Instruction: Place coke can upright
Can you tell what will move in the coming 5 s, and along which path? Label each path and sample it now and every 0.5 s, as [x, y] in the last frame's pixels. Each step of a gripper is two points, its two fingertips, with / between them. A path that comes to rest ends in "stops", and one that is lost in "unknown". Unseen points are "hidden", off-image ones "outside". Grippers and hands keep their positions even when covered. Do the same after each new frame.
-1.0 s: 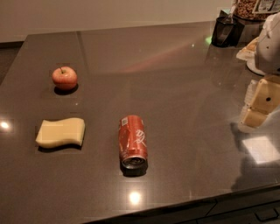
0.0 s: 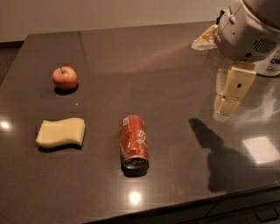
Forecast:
robot gripper: [192, 46]/[219, 120] [160, 53]/[205, 129] [132, 67]/[193, 140] [114, 85]/[184, 145] [102, 98]/[180, 146] [96, 109]/[178, 146] [94, 123]/[177, 147] [93, 131]/[176, 149] [101, 142]/[167, 151] [117, 145]/[152, 152] [117, 140]/[151, 151]

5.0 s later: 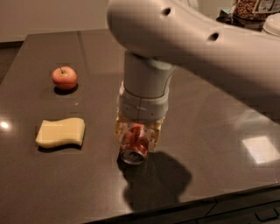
red Coke can: [136, 140] [135, 118] [133, 97] [135, 91] [130, 93] [125, 96] [122, 95] [117, 98] [115, 104] [116, 109] [117, 115]
robot gripper: [117, 140]/[151, 151] [119, 112]/[146, 131] [121, 80]/[138, 106] [128, 71]/[135, 96] [125, 74]/[127, 95] [122, 78]/[120, 96] [122, 77]/[118, 95] [118, 81]/[116, 101] [116, 86]/[115, 109] [117, 92]/[116, 115] [118, 97]/[118, 121]

